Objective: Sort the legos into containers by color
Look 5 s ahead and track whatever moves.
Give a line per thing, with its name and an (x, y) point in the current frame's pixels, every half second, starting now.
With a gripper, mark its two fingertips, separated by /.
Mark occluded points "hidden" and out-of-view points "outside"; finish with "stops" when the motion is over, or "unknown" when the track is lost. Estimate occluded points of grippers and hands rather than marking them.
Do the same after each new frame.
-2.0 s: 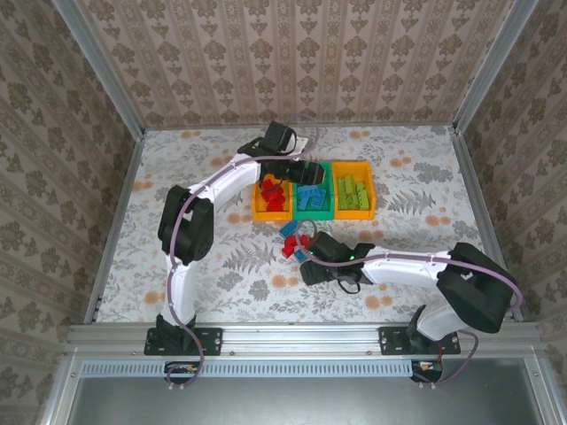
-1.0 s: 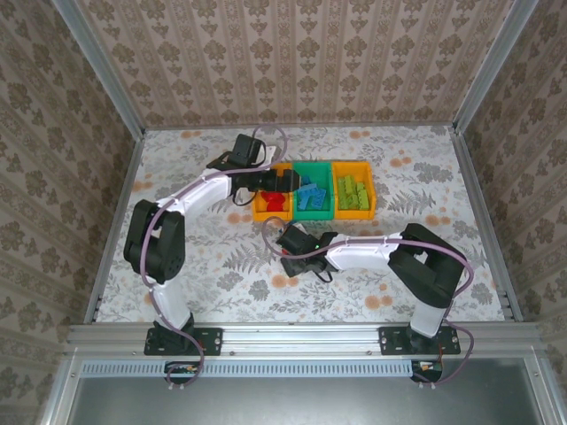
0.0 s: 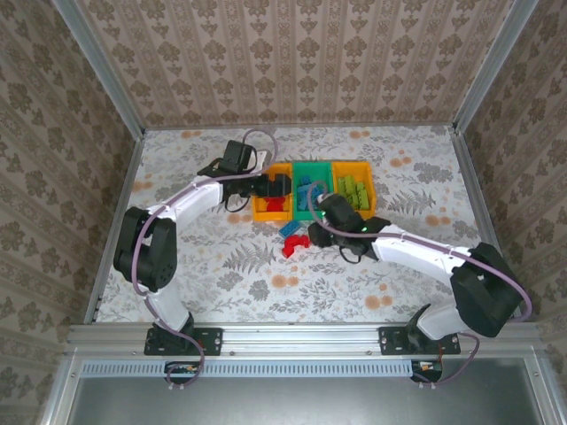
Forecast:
robot's left gripper: (264, 190)/(288, 188) (258, 198)/(283, 199) (256, 218)/(282, 221) (260, 223)/(285, 229) (263, 228)/(288, 236) (263, 230)/(287, 239) (271, 238)/(293, 252) (273, 247)/(293, 262) (280, 246)/(295, 258) (281, 252)/(289, 258) (281, 246)/(286, 250)
robot's right gripper: (313, 232)/(322, 230) (315, 190)/(324, 192) (310, 182)/(318, 184) (310, 182)/(318, 185) (308, 182)/(321, 187) (305, 180)/(322, 187) (308, 180)/(328, 187) (313, 186)/(334, 191) (315, 185)/(336, 191) (316, 185)/(337, 191) (321, 199)/(342, 202)

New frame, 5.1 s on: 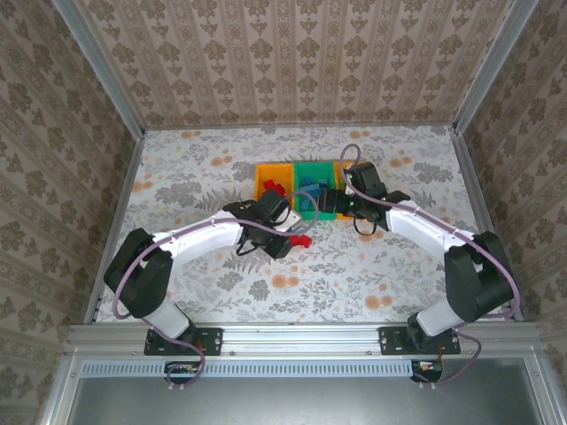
small red lego brick: (305, 241) hidden hidden hidden hidden hidden hidden hidden hidden hidden (278, 189)
robot's left gripper: (279, 245)/(284, 249) (272, 196)/(277, 199) (272, 188)/(278, 189) (269, 179)/(281, 179) (262, 181)/(286, 180) (255, 186)/(280, 185) (248, 193)/(273, 192) (240, 205)/(266, 204) (257, 229)/(282, 236) (273, 239)/(295, 252) (281, 236)/(302, 251)
robot's right gripper: (322, 202)/(343, 205) (302, 238)/(323, 230) (302, 252)/(321, 240) (303, 254)/(320, 242) (300, 252)/(316, 240) (303, 247)/(309, 242) (292, 232)/(298, 228) (277, 185)/(283, 184) (278, 179)/(291, 181) (279, 177)/(295, 180) (290, 178)/(306, 182)

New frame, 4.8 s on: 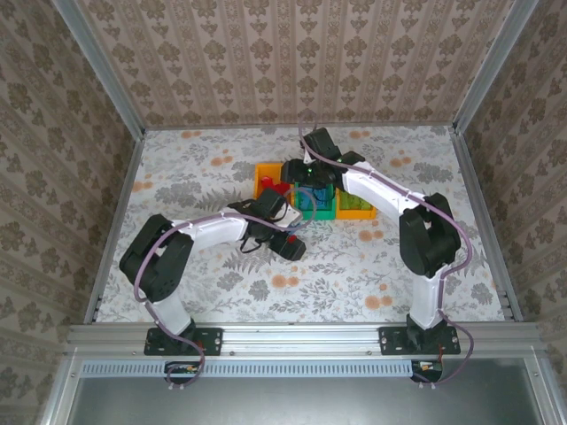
curved red lego brick: (290, 242) hidden hidden hidden hidden hidden hidden hidden hidden (275, 190) (275, 190)
robot's left gripper: (278, 239)/(299, 253) (287, 241)/(305, 254) (292, 248)/(307, 260) (291, 249)/(304, 261) (292, 248)/(301, 259) (295, 249)/(300, 255) (295, 236)/(301, 242) (271, 188)/(279, 191) (272, 176)/(280, 178) (261, 177)/(285, 179) (254, 181)/(280, 183)
robot's right gripper: (285, 176)/(302, 179) (297, 175)/(314, 179) (302, 179)/(319, 183) (308, 177)/(325, 182) (310, 179)/(327, 185) (312, 180)/(329, 185) (318, 179)/(335, 184) (322, 204)/(340, 207) (303, 234)/(321, 235) (287, 233)/(308, 236) (279, 231)/(300, 235)

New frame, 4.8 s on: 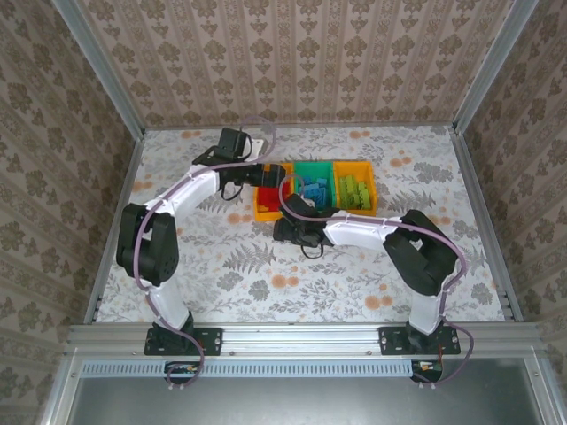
orange bin of red legos: (274, 191) (274, 191) (274, 192) (280, 200) stops
robot's left gripper: (256, 176)/(282, 178) (251, 184)/(277, 186) (250, 186)/(275, 187) (250, 186)/(275, 186) (249, 188)/(275, 189) (246, 192)/(271, 192) (242, 196)/(268, 196) (235, 197)/(262, 197) (197, 200)/(229, 199) (178, 203)/(210, 204) (170, 212)/(202, 211)
robot's right gripper: (280, 233)/(302, 236) (280, 228)/(301, 234) (292, 230)/(301, 232) (302, 242)/(311, 243) (300, 237)/(309, 236) (320, 204)/(329, 205) (315, 187)/(330, 188) (321, 186)/(346, 189) (387, 198)/(420, 203) (386, 196)/(417, 199) (381, 196)/(412, 197)

